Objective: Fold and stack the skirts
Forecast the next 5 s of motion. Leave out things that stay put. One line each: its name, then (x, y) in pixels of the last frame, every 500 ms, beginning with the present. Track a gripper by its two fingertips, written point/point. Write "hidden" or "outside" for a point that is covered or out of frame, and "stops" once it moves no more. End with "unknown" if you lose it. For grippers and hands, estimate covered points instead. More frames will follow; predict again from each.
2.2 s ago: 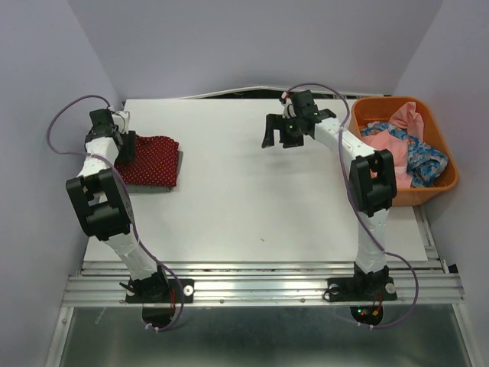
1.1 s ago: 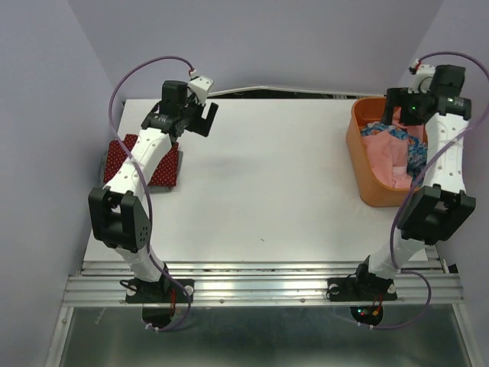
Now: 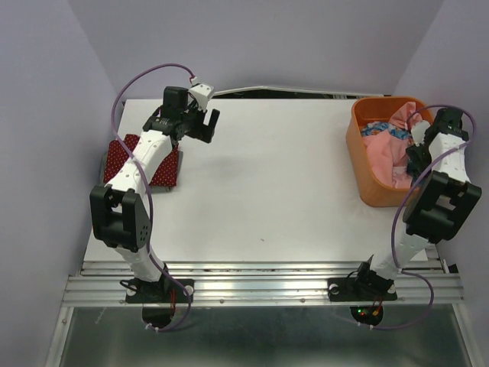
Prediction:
blue floral skirt: (414, 151) (417, 141) (420, 112) (346, 119) (299, 164) (294, 170) (279, 177) (272, 181) (265, 186) (270, 189) (274, 192)
robot's left gripper: (192, 123)/(214, 133) (192, 123)/(214, 133) (192, 115)/(215, 122) (177, 105)/(199, 111) (181, 130)/(201, 142) (209, 145)/(225, 158) (210, 159)/(229, 173) (190, 161)/(208, 164) (185, 160)/(201, 162) (203, 196)/(217, 193) (226, 189)/(227, 189)
robot's right gripper: (431, 177)/(448, 169) (457, 141)/(457, 141) outside (355, 70)/(355, 70) (314, 132)/(314, 132) (288, 136)/(288, 136) (250, 169)/(257, 171) (249, 166)/(260, 156) (239, 196)/(245, 182) (243, 155)/(254, 144) (261, 179)/(263, 178)

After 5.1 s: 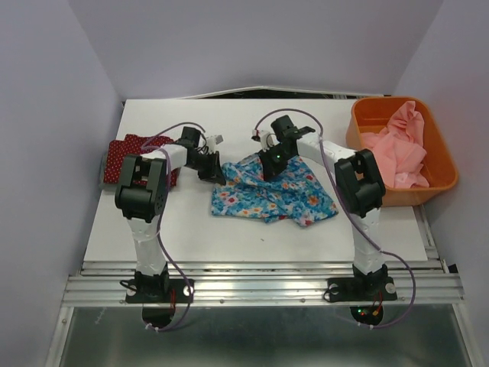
blue floral skirt: (275, 193) (258, 189) (258, 189) (256, 173) (254, 157) (251, 141) (263, 158) (277, 172) (284, 173) (283, 174) (273, 177)
robot's left gripper: (225, 183)/(225, 183) (201, 161)/(212, 165) (182, 191)/(199, 187) (196, 188)/(204, 185) (194, 164)/(194, 164) (168, 129)/(168, 129) (170, 118)/(170, 118) (183, 114)/(198, 120) (220, 159)/(229, 169) (239, 188)/(246, 193) (218, 139)/(229, 144)
robot's right gripper: (265, 180)/(266, 180) (289, 148)/(300, 145) (289, 156)/(303, 159) (289, 155)/(294, 156) (303, 132)/(303, 132) (332, 109)/(332, 109) (337, 100)/(337, 100) (314, 126)/(334, 123) (323, 166)/(332, 162) (326, 196)/(332, 191) (274, 227)/(278, 220)

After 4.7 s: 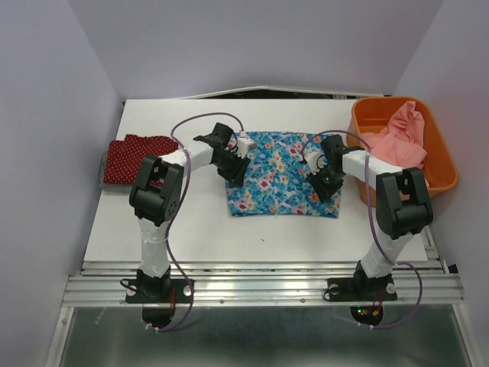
blue floral skirt: (283, 174) (267, 178) (264, 179) (249, 195) (250, 208) (253, 213) (253, 213) (255, 210) (258, 186) (252, 151) (249, 159)
robot's left gripper: (236, 181)/(243, 185) (212, 127)/(224, 134) (212, 153)/(223, 158) (217, 157)/(228, 161) (219, 172)/(229, 177) (218, 140)/(228, 148) (210, 155)/(216, 161) (210, 161)/(211, 161) (212, 143)/(212, 143) (209, 102)/(209, 102) (202, 159)/(202, 159)
robot's right gripper: (320, 201)/(325, 196) (267, 204)/(271, 198) (299, 192)/(305, 185) (279, 223)/(282, 214) (270, 212)/(275, 203) (287, 146)/(296, 137) (289, 155)/(295, 147) (292, 153)/(292, 153) (294, 135)/(294, 135) (301, 99)/(301, 99) (295, 154)/(295, 154)

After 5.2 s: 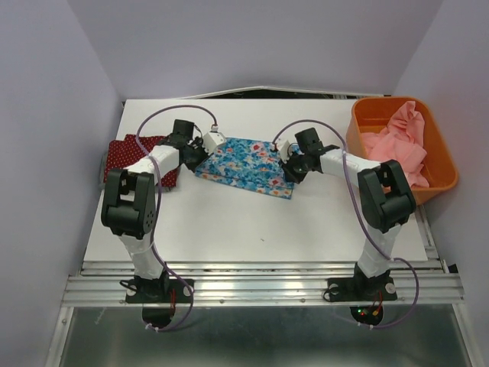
robot's left gripper: (200, 164)/(200, 164) (200, 126)/(200, 126) (200, 169)/(200, 169) (196, 163)/(200, 171) (193, 168)/(207, 175) (203, 181)/(215, 180) (204, 179)/(216, 177) (201, 178)/(213, 175) (195, 165)/(209, 167) (194, 167)/(208, 166) (206, 176)/(216, 175)
robot's right gripper: (289, 178)/(289, 178) (290, 139)/(290, 139) (290, 177)/(291, 177) (282, 169)/(288, 160) (280, 181)/(284, 172) (281, 201)/(284, 193) (282, 189)/(283, 189) (290, 193)/(290, 193) (276, 180)/(276, 179) (273, 190)/(278, 183) (283, 181)/(287, 176)

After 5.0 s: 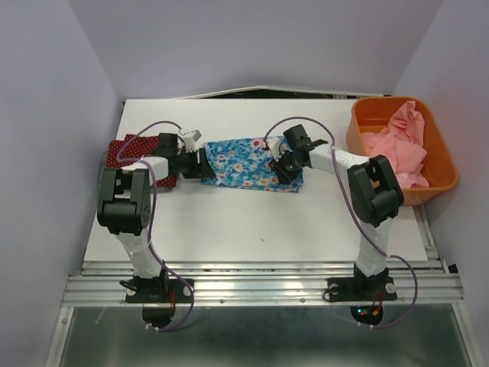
robot's left gripper: (206, 176)/(216, 175) (265, 201)/(273, 206) (233, 177)/(243, 186) (225, 188)/(229, 192) (224, 179)/(233, 187) (246, 183)/(250, 194) (247, 181)/(252, 192) (247, 182)/(252, 194) (246, 185)/(249, 198) (243, 191)/(244, 197) (242, 194)/(242, 195)
robot's right gripper: (283, 181)/(287, 175) (282, 143)/(289, 137) (286, 143)/(295, 138) (282, 168)/(290, 166) (275, 154)/(285, 152) (290, 187)/(294, 189) (276, 204)/(280, 207) (275, 203)/(276, 204) stops

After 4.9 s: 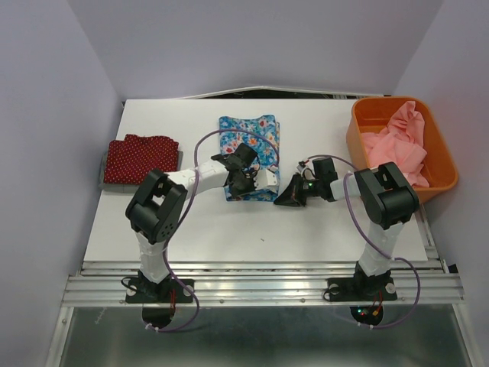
blue floral skirt: (251, 158) (249, 160) (248, 160) (248, 160) (248, 159) (248, 156) (250, 156) (250, 171) (251, 180) (251, 187) (250, 192)
robot's left gripper: (243, 194)/(243, 194) (239, 193)/(240, 202) (239, 180)/(242, 195) (222, 188)/(226, 209) (239, 179)/(242, 199) (241, 189)/(242, 194) (242, 194)/(242, 194) (240, 205)/(240, 205) (242, 210)/(242, 210) (246, 182)/(246, 182) (243, 179)/(243, 179)
robot's right gripper: (276, 202)/(276, 202) (276, 202)/(276, 202) (277, 188)/(281, 190) (261, 162)/(264, 162) (259, 176)/(261, 176) (259, 176)/(261, 176) (260, 174)/(265, 174) (249, 138)/(258, 135) (246, 147)/(253, 144) (245, 171)/(248, 169) (244, 177)/(247, 175)

